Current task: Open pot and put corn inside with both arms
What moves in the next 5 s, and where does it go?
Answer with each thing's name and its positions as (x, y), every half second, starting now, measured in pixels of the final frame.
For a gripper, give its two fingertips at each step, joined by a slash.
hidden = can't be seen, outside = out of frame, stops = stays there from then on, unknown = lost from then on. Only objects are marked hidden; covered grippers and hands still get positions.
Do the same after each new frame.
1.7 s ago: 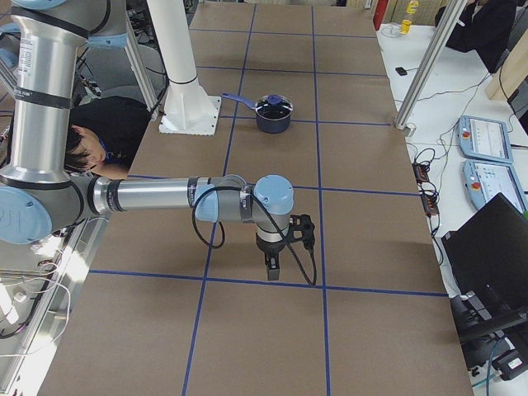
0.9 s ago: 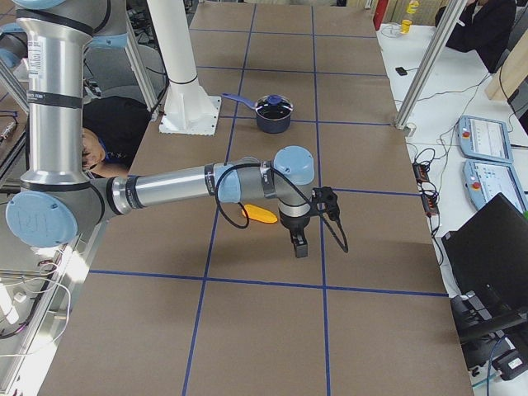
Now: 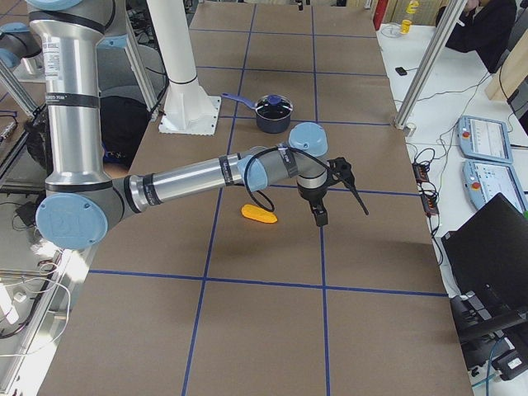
glass lid with blue knob: (274, 106) (274, 106) (274, 106) (274, 106) (274, 106) (274, 106) (274, 106) (273, 101) (272, 88) (271, 74) (272, 58)
robot's left gripper: (306, 9)/(300, 14) (307, 36)/(305, 42) (296, 59)/(296, 68) (279, 75)/(278, 85) (279, 85)/(275, 97) (278, 94)/(274, 105) (277, 98)/(274, 108) (276, 100)/(274, 107) (273, 89)/(270, 96) (276, 62)/(272, 68) (283, 36)/(278, 42)

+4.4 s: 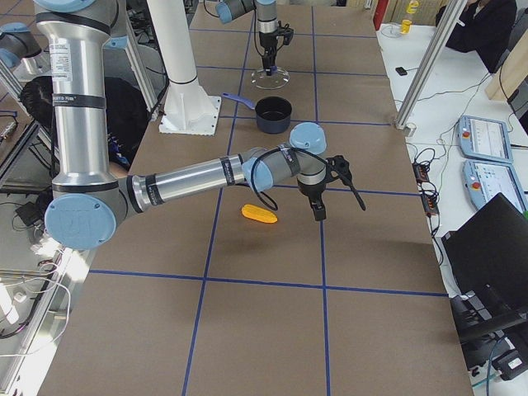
glass lid with blue knob: (271, 78) (272, 61) (273, 45) (275, 41) (276, 46) (278, 51) stops
robot's left gripper: (274, 68)/(270, 74) (282, 40)/(278, 46) (278, 30)/(272, 35) (277, 37)/(272, 41) (279, 43)/(274, 47) (280, 45)/(275, 49) (283, 39)/(276, 45) (290, 10)/(286, 16) outside stops
robot's right gripper: (310, 195)/(318, 218) (310, 197)/(318, 220) (310, 197)/(318, 220) (310, 197)/(318, 220) (310, 197)/(318, 220) (309, 197)/(318, 221) (309, 197)/(318, 221) (309, 197)/(318, 220) (310, 187)/(315, 210) (290, 183)/(291, 204) (268, 189)/(267, 208)

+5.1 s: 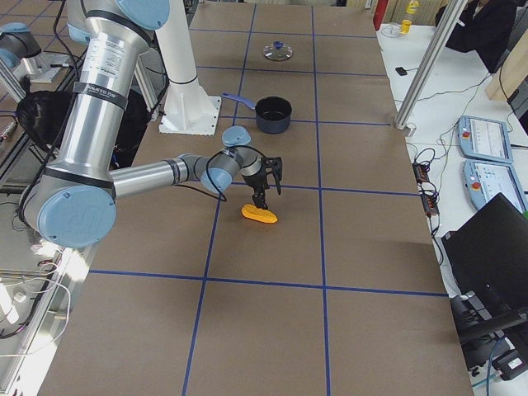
yellow corn cob: (259, 215) (259, 215) (270, 181) (281, 145) (287, 118) (279, 117) (274, 116) stops
robot's right gripper: (267, 191)/(265, 210) (265, 209)/(265, 225) (266, 209)/(266, 218) (285, 167)/(285, 174) (296, 115)/(295, 122) (286, 104)/(284, 111) (288, 99)/(284, 113) (319, 112)/(318, 127) (346, 159)/(353, 178) (318, 231)/(326, 255) (293, 262)/(297, 290)

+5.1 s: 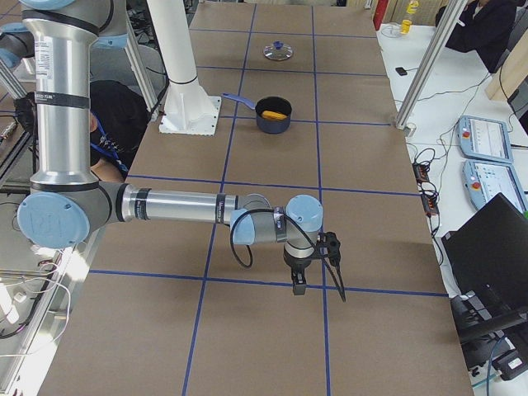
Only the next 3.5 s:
robot's right gripper: (292, 262)/(296, 290) (295, 249)/(298, 277) (291, 244)/(293, 272) (291, 244)/(293, 272) (291, 245)/(293, 272) (291, 243)/(294, 271) (291, 241)/(294, 268) (291, 239)/(294, 267)

